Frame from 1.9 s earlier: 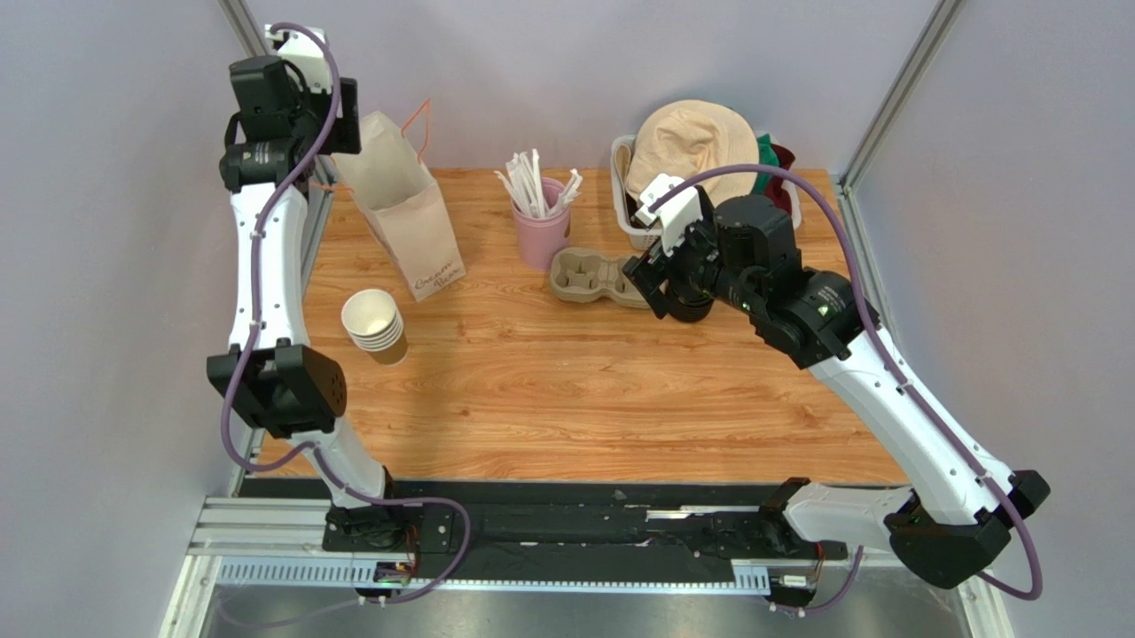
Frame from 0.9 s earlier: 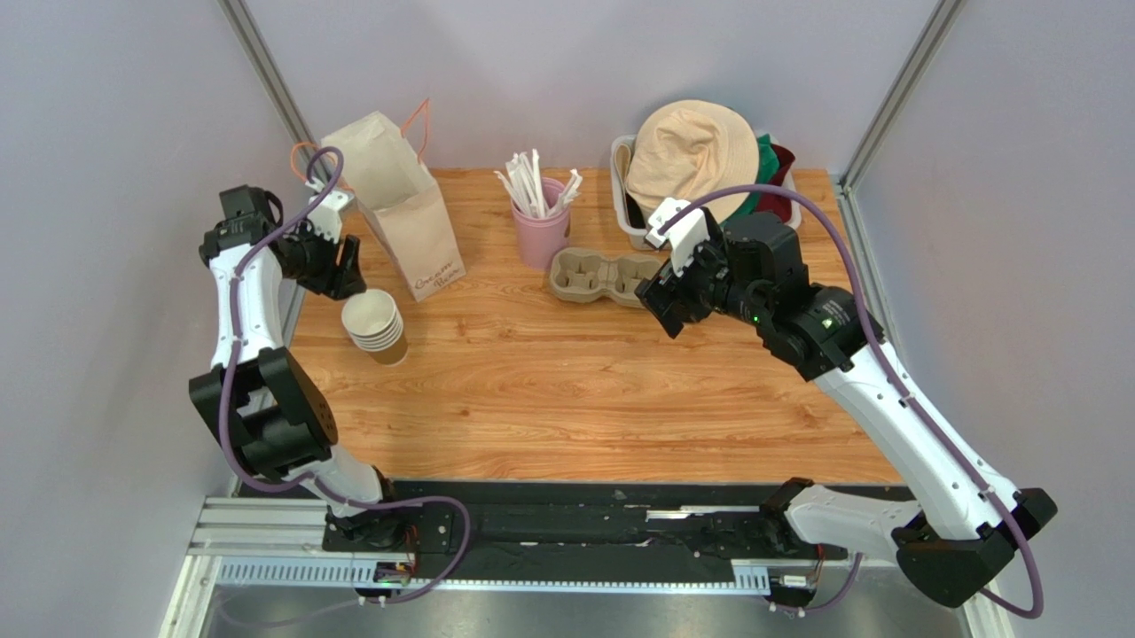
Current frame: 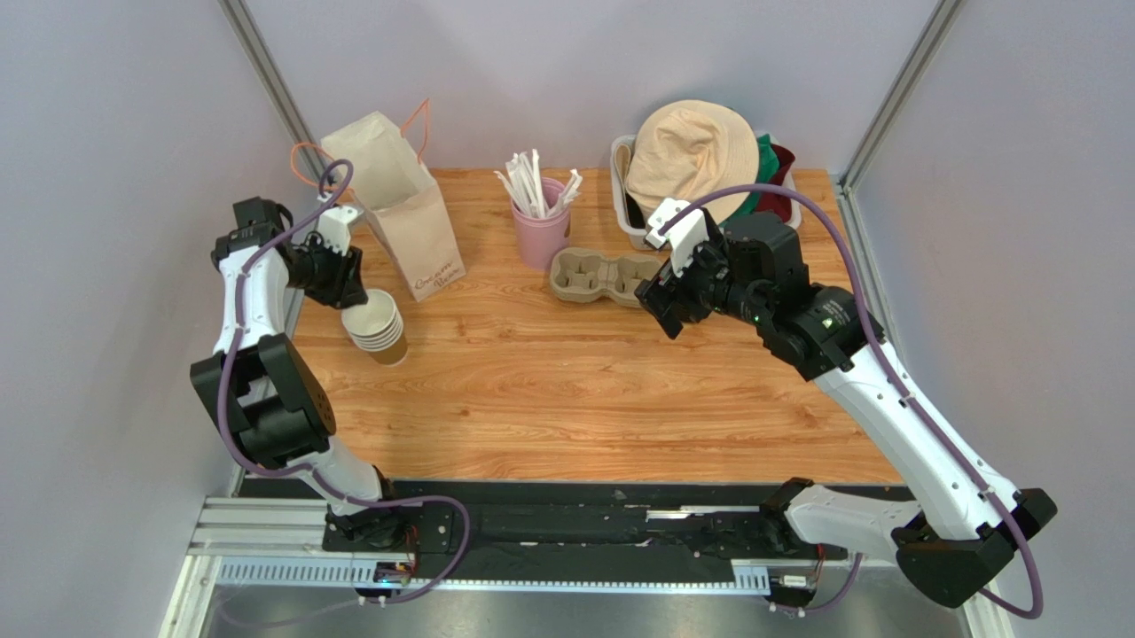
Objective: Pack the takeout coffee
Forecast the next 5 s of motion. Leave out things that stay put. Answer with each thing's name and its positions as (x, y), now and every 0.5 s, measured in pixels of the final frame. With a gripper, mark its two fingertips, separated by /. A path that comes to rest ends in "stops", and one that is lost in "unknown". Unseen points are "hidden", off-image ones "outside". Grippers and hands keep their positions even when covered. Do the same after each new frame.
paper coffee cup: (372, 319) (372, 319) (372, 319) (373, 319) (378, 315) (378, 303) (405, 291) (460, 297) (535, 325) (578, 349) (595, 364)
robot's left gripper: (353, 293)/(367, 300) (356, 296)/(365, 301) (356, 296)/(364, 300) (357, 297)/(361, 299) (360, 298)/(360, 298) (360, 285)/(360, 285) (345, 249)/(345, 249) (449, 276)/(449, 276) (538, 306)/(538, 306) (579, 329)/(579, 329) (590, 340)/(590, 340)
robot's right gripper: (642, 303)/(678, 257) (642, 303)/(678, 257) (641, 307)/(676, 261) (641, 308)/(676, 262) (641, 308)/(676, 262) (641, 308)/(675, 262) (642, 303)/(678, 259) (698, 251)/(745, 235) (708, 258)/(748, 260) (708, 263)/(743, 268) (703, 271)/(733, 276)

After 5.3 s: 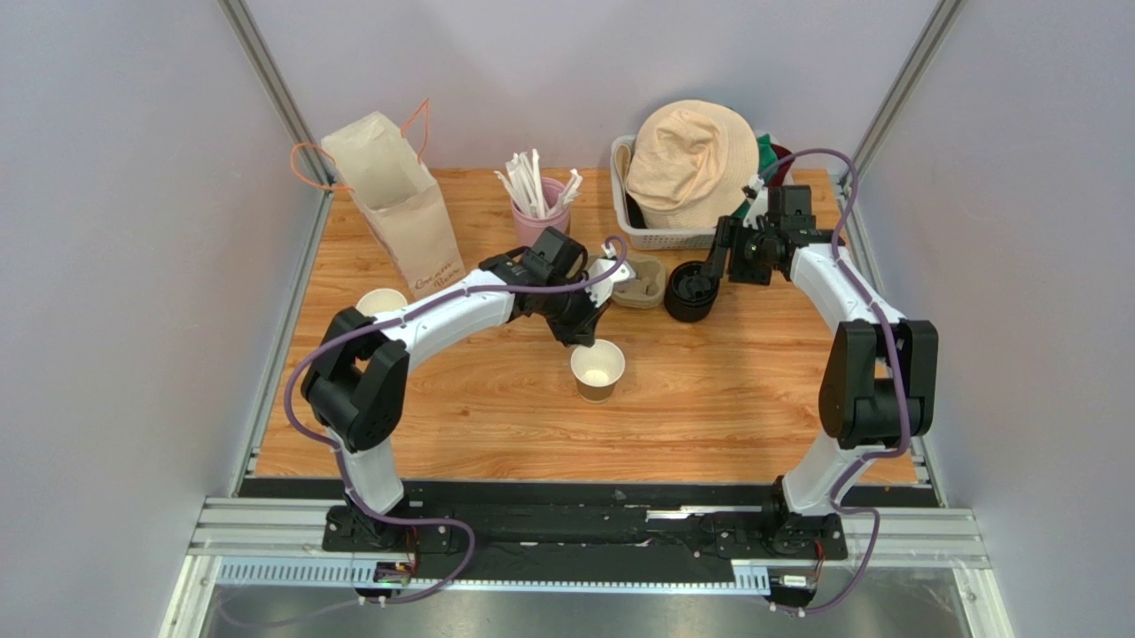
black plastic lid: (692, 287) (692, 287) (691, 286) (687, 279) (681, 262) (678, 254) (676, 264) (676, 273) (672, 284) (667, 291) (659, 289)
robot's left gripper: (593, 344)/(593, 344) (597, 348)/(597, 349) (593, 342)/(600, 355) (586, 319)/(598, 341) (567, 240)/(581, 279) (588, 214)/(582, 252) (635, 253)/(619, 283) (662, 274)/(643, 300) (676, 271)/(657, 296) (676, 284)/(666, 297) (670, 277)/(665, 287)
robot's right gripper: (703, 273)/(729, 278) (702, 276)/(722, 281) (707, 279)/(715, 281) (706, 282)/(710, 282) (701, 248)/(704, 249) (696, 252)/(699, 252) (695, 259)/(698, 259) (696, 269)/(699, 269) (696, 279)/(698, 279) (688, 287)/(690, 287) (697, 277)/(718, 272)

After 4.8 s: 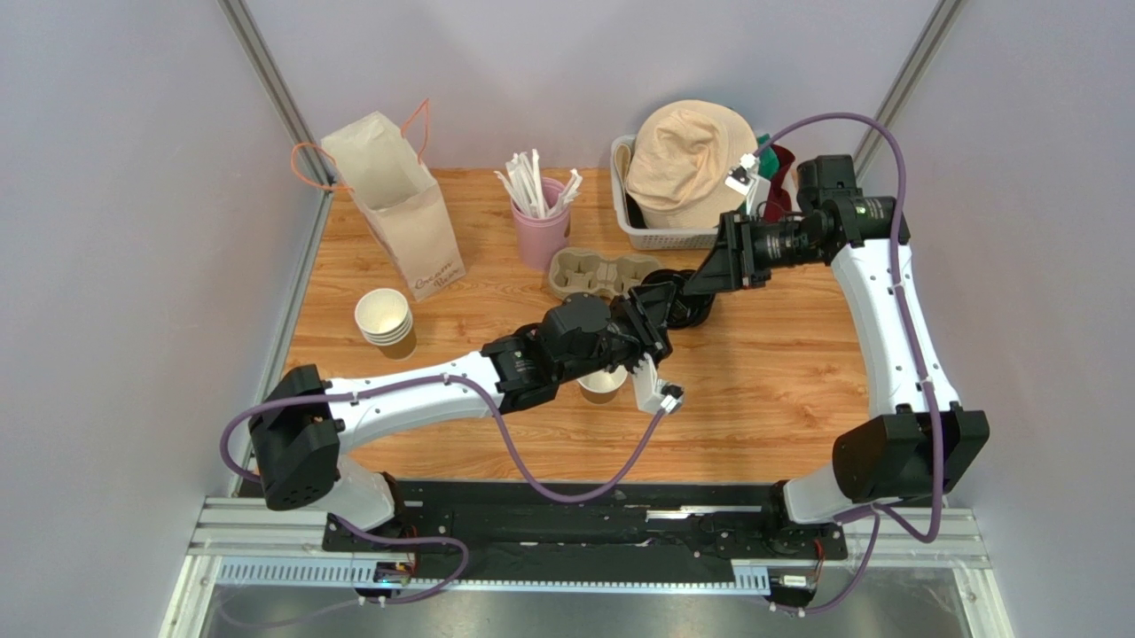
black plastic lid: (665, 294) (649, 280) hidden (607, 259) (622, 273) (627, 278) (629, 282) (630, 282) (633, 283) (639, 280) (629, 306)
robot's left gripper: (674, 289)/(668, 297) (644, 269)/(642, 282) (588, 252)/(592, 266) (610, 267)/(616, 275) (628, 289)/(633, 294) (632, 293)/(637, 298) (636, 297)/(641, 304) (636, 299)/(642, 306) (636, 300)/(649, 315) (595, 248)/(619, 273) (492, 234)/(527, 264)
robot's right gripper: (686, 290)/(695, 288) (732, 257)/(771, 238) (729, 260)/(773, 231) (661, 262)/(688, 231) (660, 272)/(672, 257) (649, 270)/(661, 253) (642, 275)/(653, 258) (646, 275)/(653, 265) (648, 273)/(649, 271) (655, 266)/(656, 264) (649, 281)/(650, 280)

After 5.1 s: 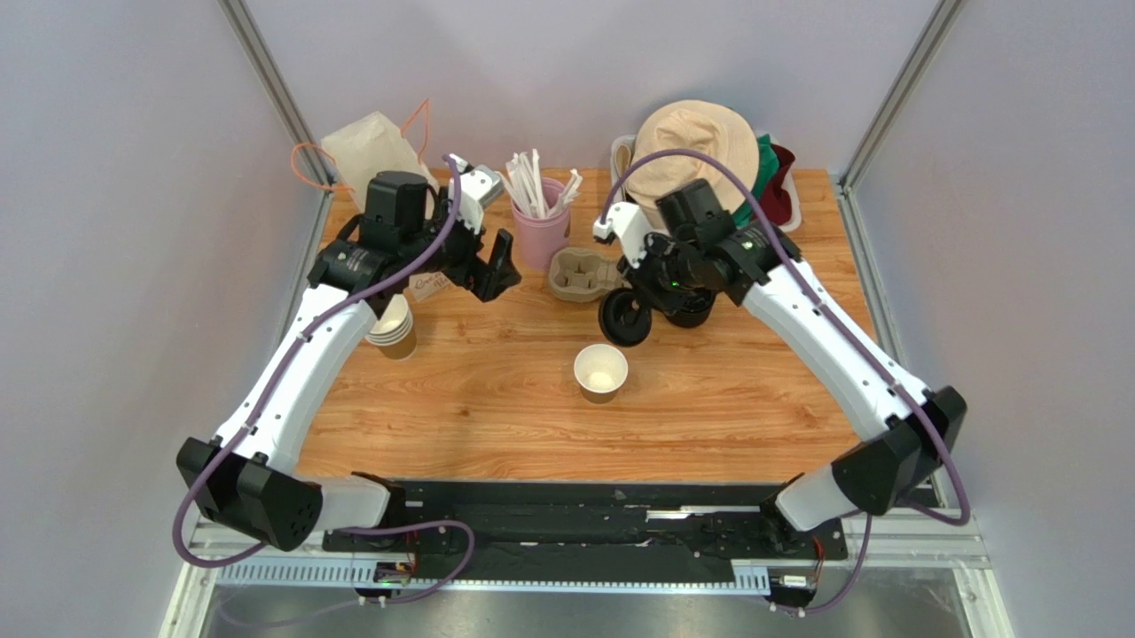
black plastic lid: (624, 317) (608, 359) (604, 364) (599, 365) (592, 360) (590, 358) (594, 363) stops
robot's left gripper: (484, 246)/(520, 276) (406, 211)/(456, 242) (338, 210)/(399, 232) (336, 213)/(397, 234) (338, 216)/(398, 236) (339, 216)/(399, 237) (341, 219)/(400, 239) (342, 220)/(401, 239) stops
robot's right gripper: (639, 303)/(640, 301) (619, 343)/(620, 342) (615, 345)/(616, 344) (610, 352)/(610, 350) (597, 341)/(598, 340) (595, 338)/(596, 337) (599, 345)/(599, 343) stops

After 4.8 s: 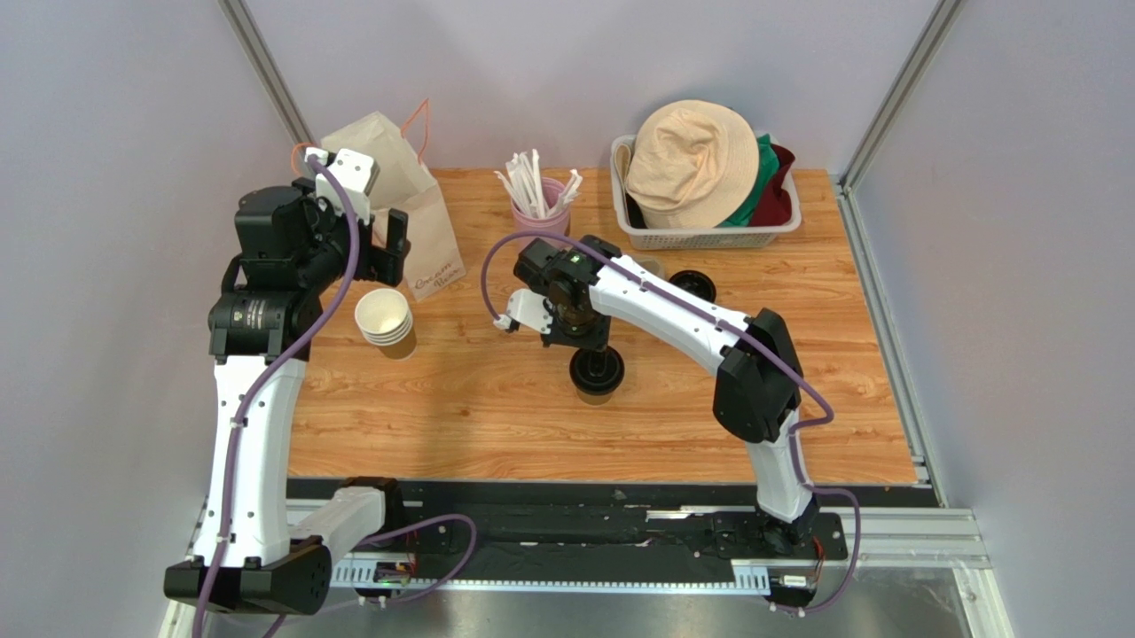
robot's left gripper: (349, 224)/(407, 243) (346, 224)/(404, 242) (350, 224)/(407, 243) (435, 240)/(476, 270) (529, 304)/(556, 327) (565, 329)/(592, 348) (572, 342)/(598, 358) (577, 349)/(598, 361) stops
robot's right gripper: (601, 350)/(601, 349) (602, 353)/(603, 343) (589, 339)/(592, 319) (660, 311)/(681, 281) (680, 343)/(707, 321) (705, 333)/(735, 317) (705, 333)/(735, 317) (705, 335)/(733, 319) (685, 347)/(706, 334) (642, 355)/(654, 355) (626, 360)/(633, 364)

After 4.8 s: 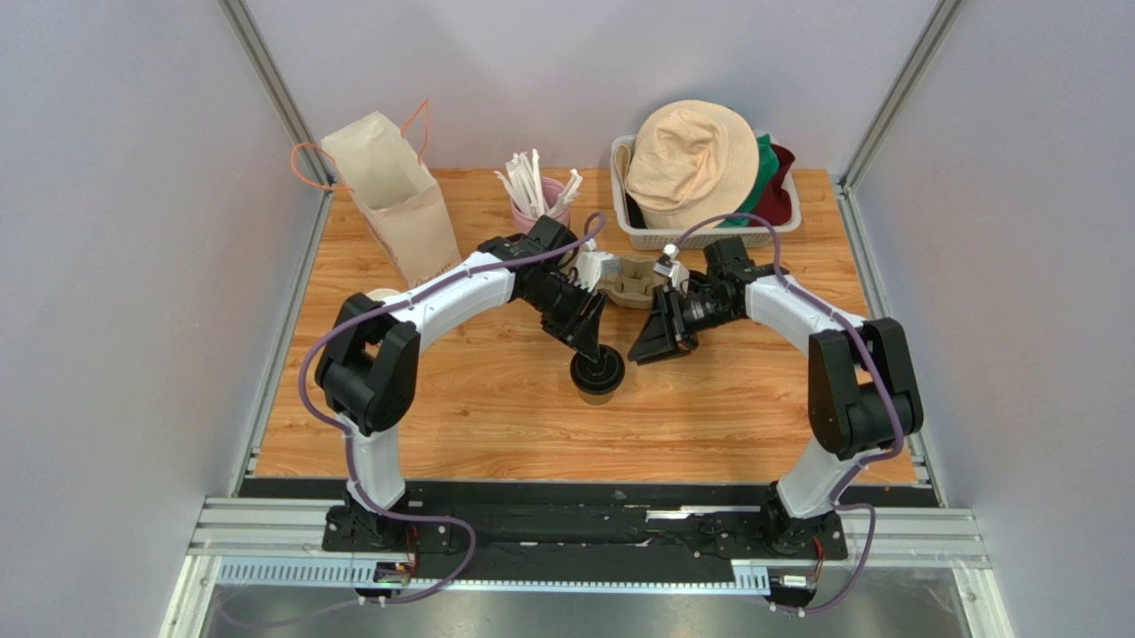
robot's left gripper: (583, 351)/(596, 358) (583, 350)/(596, 358) (583, 349)/(596, 357) (582, 349)/(595, 357) (579, 347)/(593, 356) (579, 346)/(592, 355) (565, 334)/(591, 353) (566, 326)/(588, 350) (549, 358)/(570, 382) stops
robot's right gripper: (629, 357)/(636, 360) (620, 365)/(626, 369) (620, 368)/(622, 369) (620, 369)/(621, 369) (614, 370)/(615, 370) (622, 347)/(629, 346) (622, 342)/(631, 340) (622, 336)/(634, 333) (599, 338)/(616, 331) (592, 347)/(609, 339) (594, 347)/(605, 342)

